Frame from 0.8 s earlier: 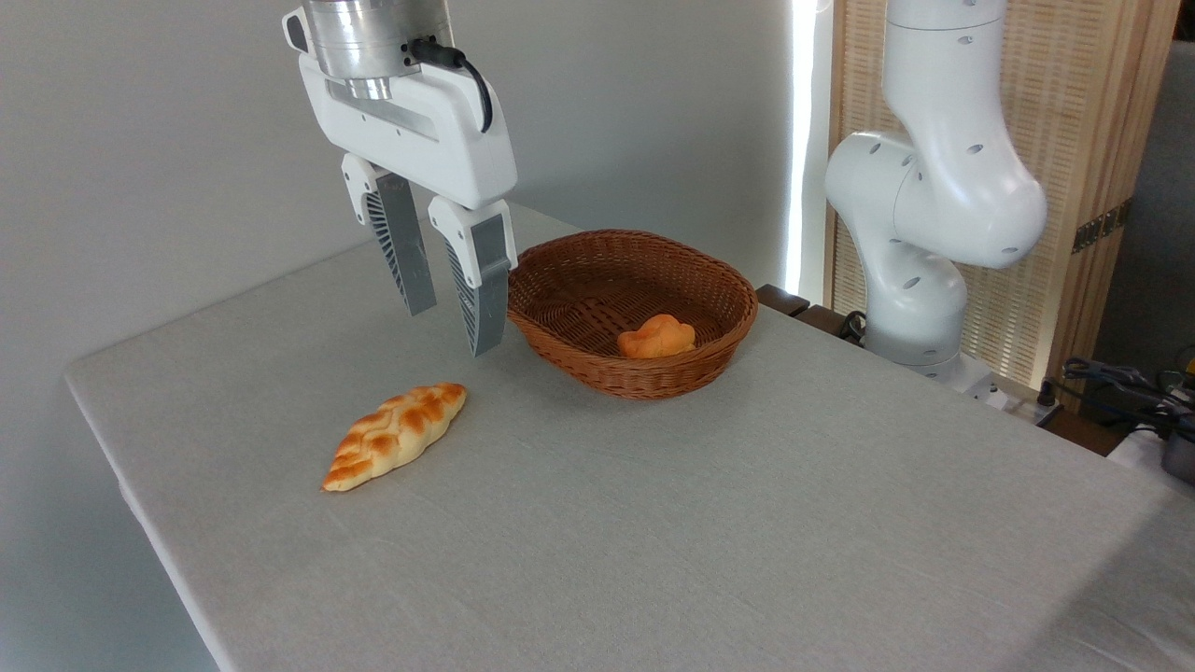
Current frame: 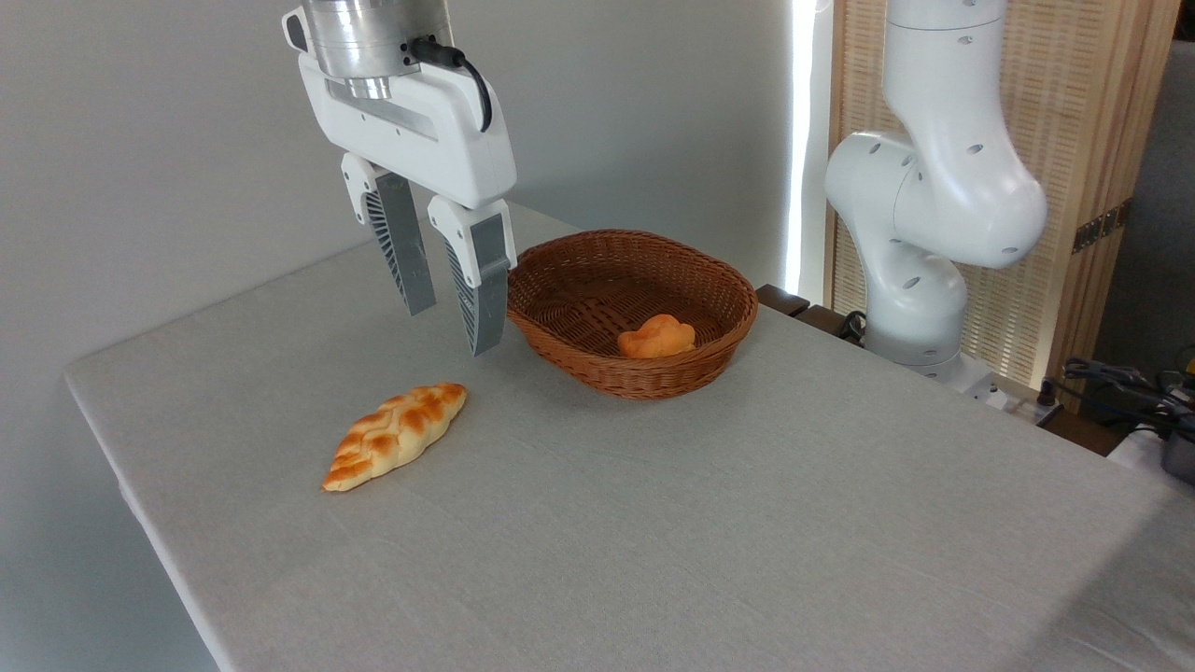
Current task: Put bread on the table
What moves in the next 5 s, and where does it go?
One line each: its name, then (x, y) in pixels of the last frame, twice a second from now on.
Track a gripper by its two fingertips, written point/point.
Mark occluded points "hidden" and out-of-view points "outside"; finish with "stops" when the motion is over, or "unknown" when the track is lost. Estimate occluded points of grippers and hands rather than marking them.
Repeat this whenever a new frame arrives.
round orange bread roll: (657, 345) (657, 345) (657, 345) (657, 345) (656, 346) (655, 347) (654, 349) (655, 349) (655, 338) (609, 274) (491, 409)
robot gripper: (422, 312)/(485, 353) (460, 286)/(519, 324) (499, 259)/(553, 295) (594, 278)/(640, 312) (612, 304)/(655, 337) (631, 330)/(670, 362) (634, 335)/(666, 364) (641, 342)/(666, 362) (644, 334)/(659, 343) (597, 267)/(612, 274) (478, 390)/(500, 405)

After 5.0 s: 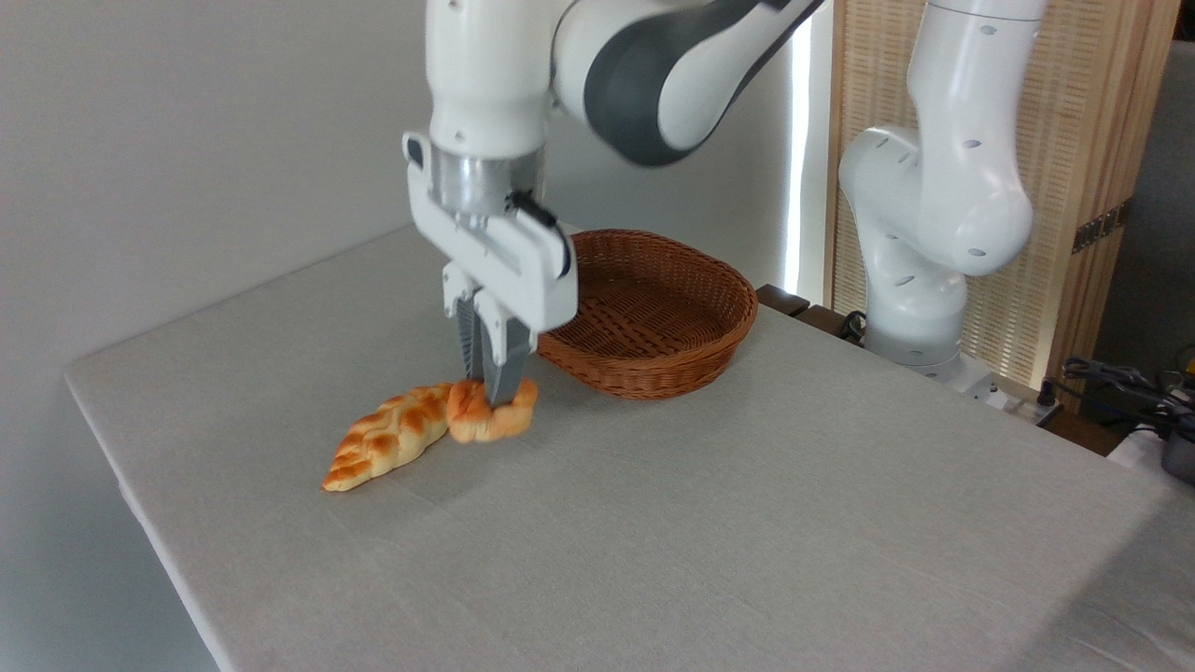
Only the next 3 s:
round orange bread roll: (491, 409) (485, 450) (471, 456) (459, 461) stops
robot gripper: (478, 390)/(500, 405) (470, 437)/(493, 450) (456, 387)/(496, 418) (441, 336)/(496, 380) (426, 277)/(485, 319) (407, 297)/(470, 340) (424, 319)/(485, 360)

